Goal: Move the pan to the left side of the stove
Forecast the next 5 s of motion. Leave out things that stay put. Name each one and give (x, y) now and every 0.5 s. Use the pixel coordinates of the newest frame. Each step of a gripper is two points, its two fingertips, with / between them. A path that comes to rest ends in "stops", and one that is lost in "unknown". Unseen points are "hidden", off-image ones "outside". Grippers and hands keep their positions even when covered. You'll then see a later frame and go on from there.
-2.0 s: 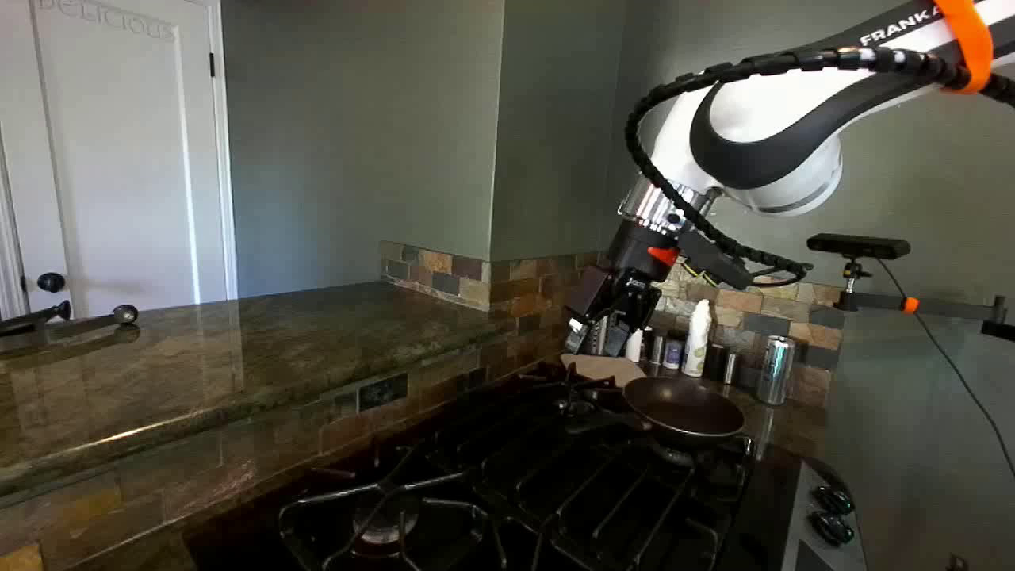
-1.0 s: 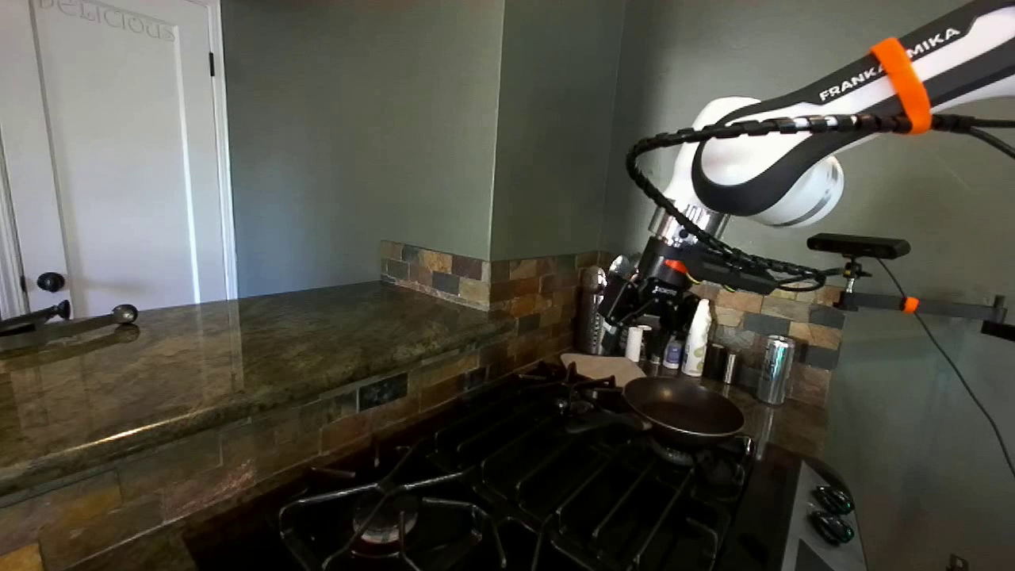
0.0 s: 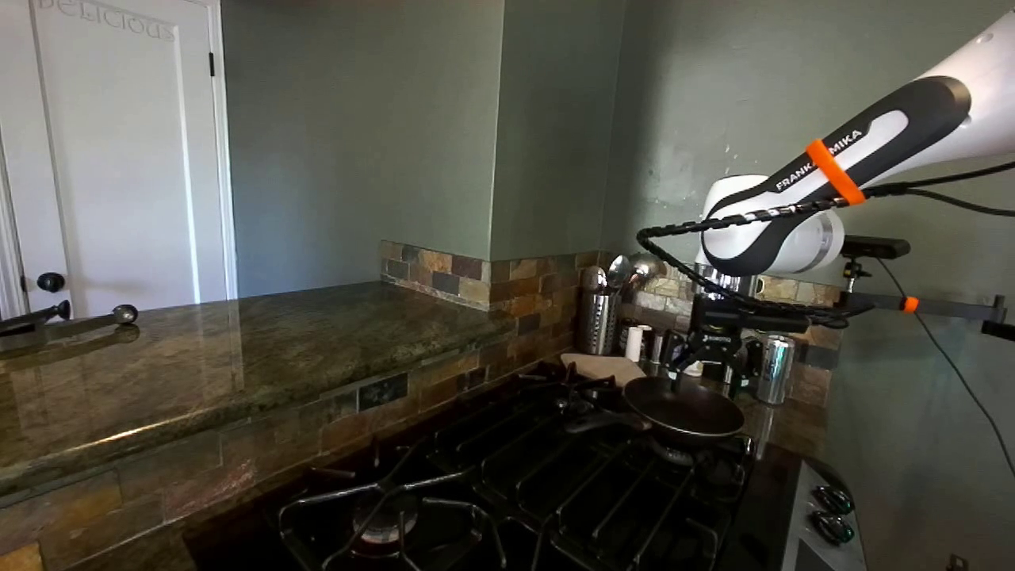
black frying pan: (674, 411) (674, 411) (674, 411) (674, 411) (673, 412) (663, 411) (639, 414) (626, 426) (626, 441) (613, 448) (612, 449)
gripper: (732, 399)/(678, 395) (751, 399)/(701, 394) (754, 406)/(708, 405) (749, 419)/(715, 419) (735, 421)/(724, 421) (727, 415)/(720, 415) (700, 415)/(695, 415) (688, 424)/(683, 424) (688, 434)/(683, 434) (675, 434)/(670, 434) (675, 434)/(670, 434)

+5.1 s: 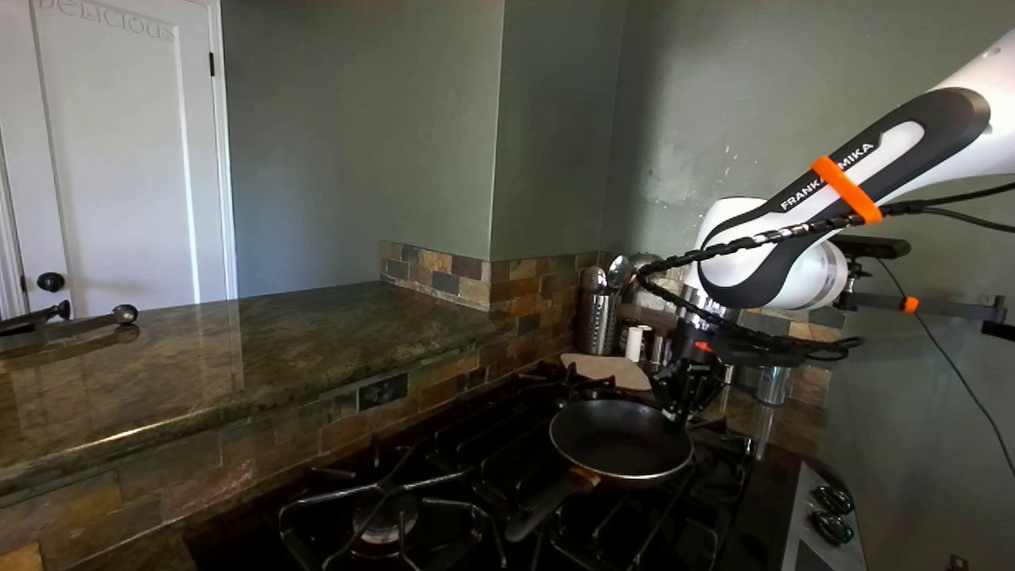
black frying pan: (612, 449) (611, 449) (599, 460) (582, 482) (567, 506) (554, 525) (549, 539) (545, 554) (543, 562) stops
gripper: (675, 434)/(670, 434) (675, 434)/(670, 434) (662, 436)/(657, 437) (639, 461)/(634, 463) (626, 476)/(621, 477) (615, 493)/(610, 495) (609, 502)/(605, 505) (604, 513)/(599, 516) (601, 520)/(597, 524) stops

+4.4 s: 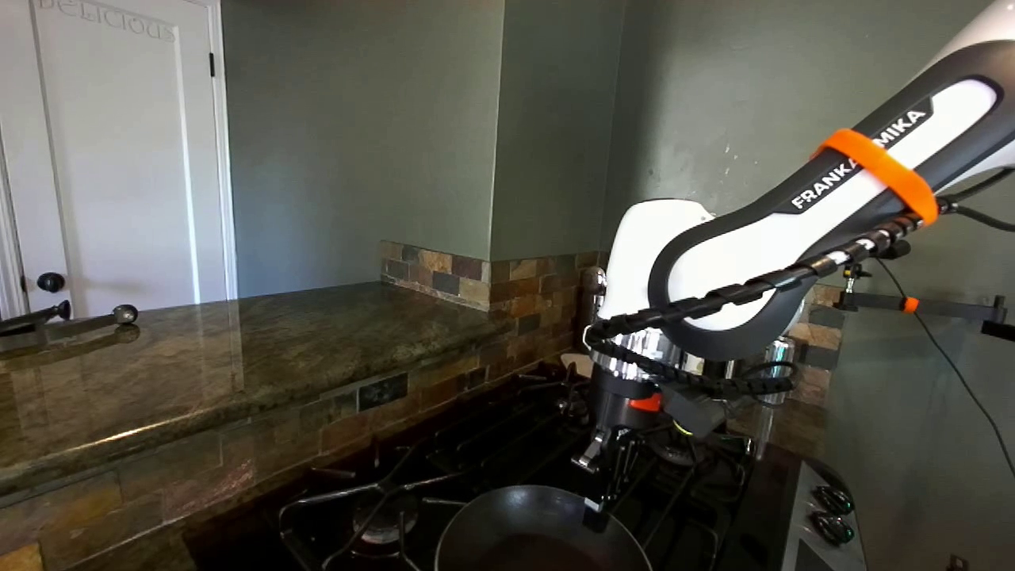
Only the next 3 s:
gripper: (599, 524)/(594, 528) (598, 526)/(594, 530) (603, 534)/(593, 545) (607, 520)/(577, 550) (602, 485)/(567, 515) (609, 431)/(573, 456) (596, 375)/(556, 400)

